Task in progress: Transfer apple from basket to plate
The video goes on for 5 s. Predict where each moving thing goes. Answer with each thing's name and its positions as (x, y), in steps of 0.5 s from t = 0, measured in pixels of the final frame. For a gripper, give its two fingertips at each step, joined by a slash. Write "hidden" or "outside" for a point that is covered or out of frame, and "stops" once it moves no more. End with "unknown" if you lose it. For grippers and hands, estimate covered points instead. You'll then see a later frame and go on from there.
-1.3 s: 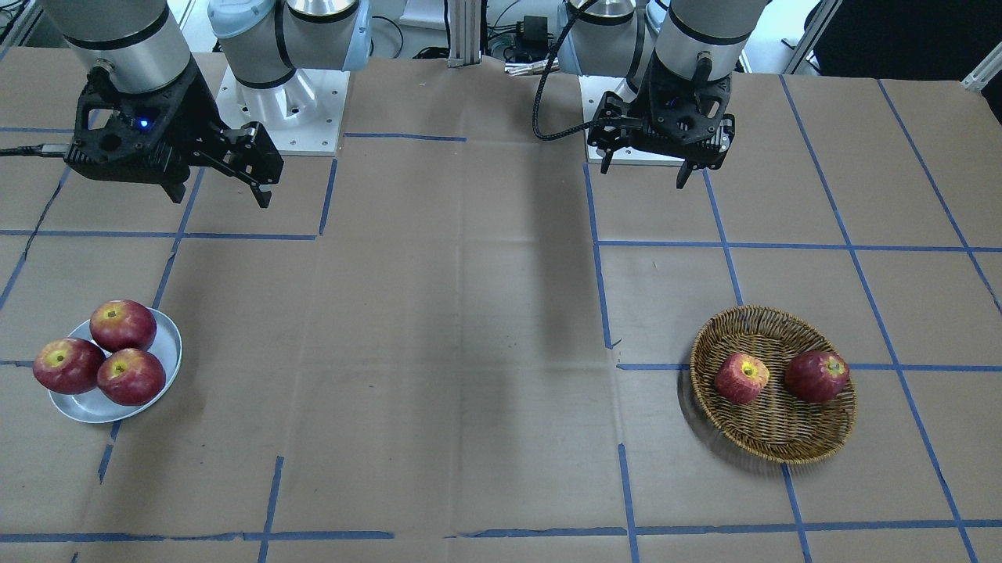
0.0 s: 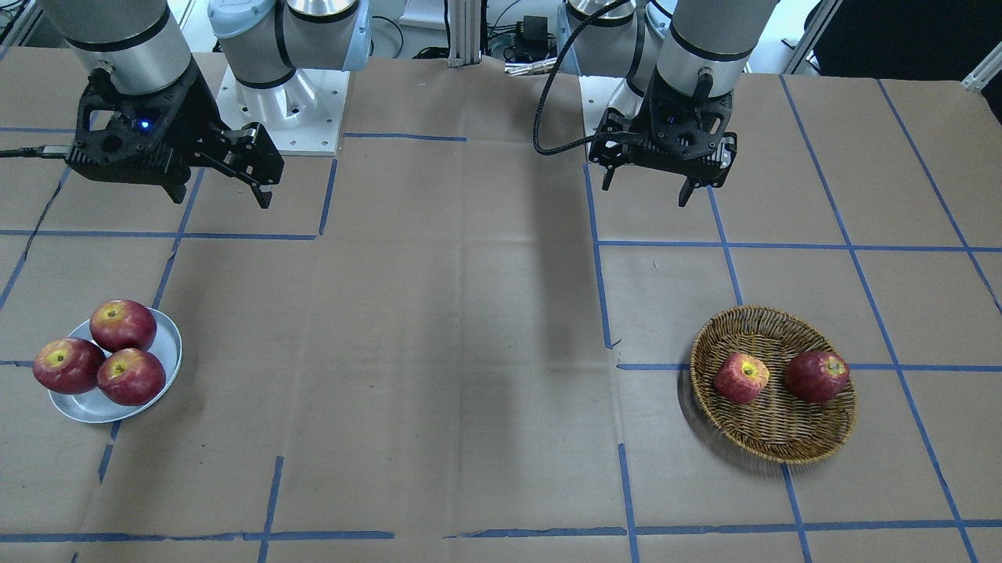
red-yellow apple: (742, 378) (742, 378) (742, 378) (742, 378) (742, 378) (742, 378) (744, 384) (719, 387) (648, 382) (551, 371) (483, 363)
robot's left gripper: (677, 203)/(609, 188) (686, 207)/(622, 190) (736, 267)/(677, 243) (765, 335)/(713, 303) (778, 371)/(729, 335) (772, 388)/(725, 351) (762, 390)/(726, 361) (753, 393)/(724, 375) (649, 379)/(618, 365) (536, 362)/(506, 352) (499, 363)/(471, 353)

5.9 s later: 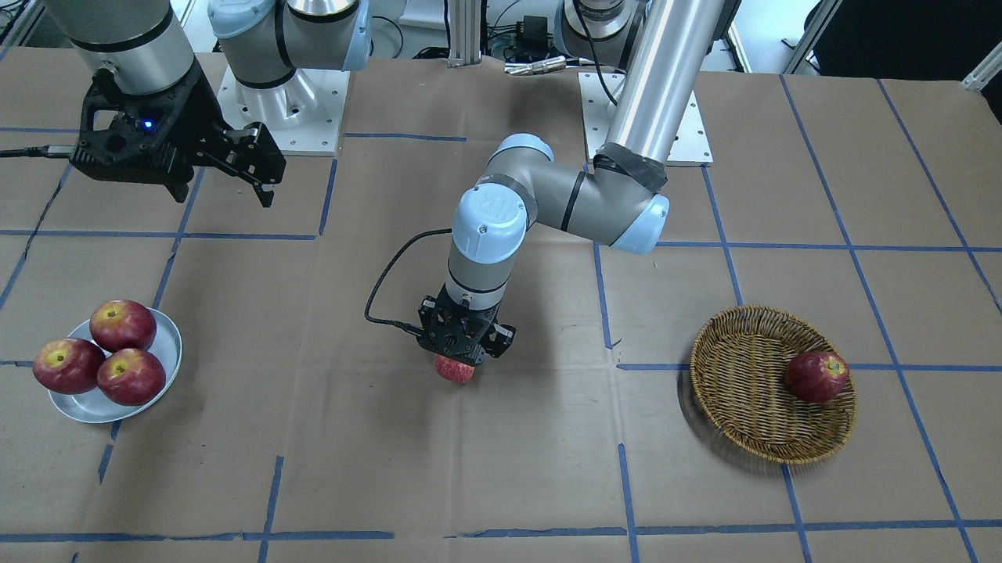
red-yellow apple: (454, 358) (452, 357) (449, 357) (449, 357) (449, 357) (449, 357) (449, 357) (449, 357) (449, 357) (449, 358) (405, 349)
robot's left gripper: (474, 357)/(446, 347) (475, 356)/(439, 343) (491, 350)/(436, 329) (583, 296)/(518, 274) (667, 202)/(597, 184) (676, 196)/(607, 179) stops
robot's right gripper: (266, 201)/(188, 197) (266, 201)/(188, 197) (266, 202)/(188, 197) (266, 203)/(188, 198) (268, 206)/(190, 202) (333, 233)/(258, 227) (448, 288)/(378, 280) (483, 334)/(422, 324) (478, 357)/(421, 350) (470, 363)/(429, 358) (461, 363)/(428, 359)

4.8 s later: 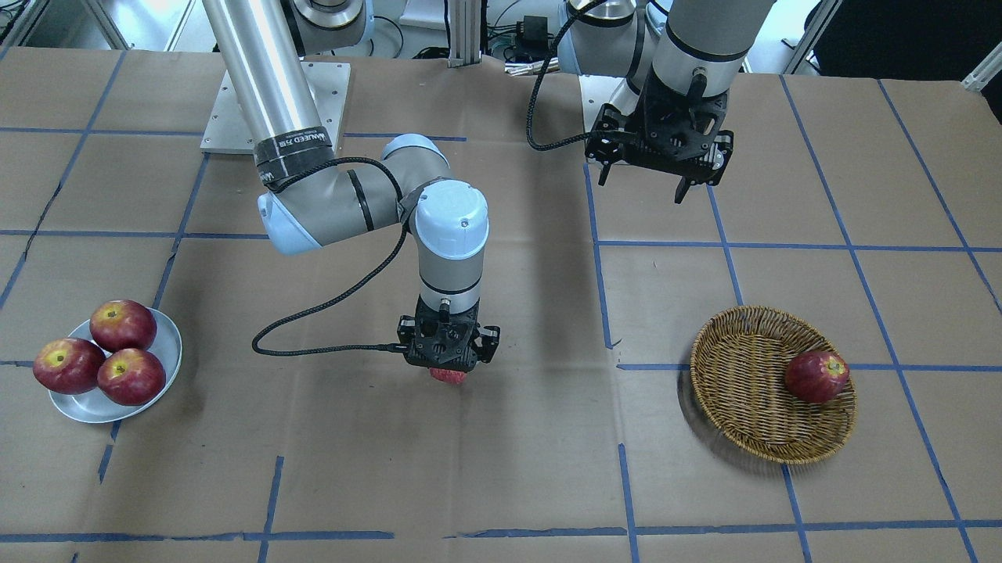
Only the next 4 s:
red-yellow apple: (449, 358) (330, 333) (203, 311) (84, 302) (74, 327) (79, 331) (85, 335) stops
robot's right gripper: (464, 366)/(431, 361) (417, 344)/(380, 338) (225, 315)/(182, 311) (111, 305)/(68, 304) (104, 333)/(65, 333) (103, 344)/(64, 344) (102, 345)/(54, 345) (88, 348)/(16, 346) (139, 294)/(62, 290)

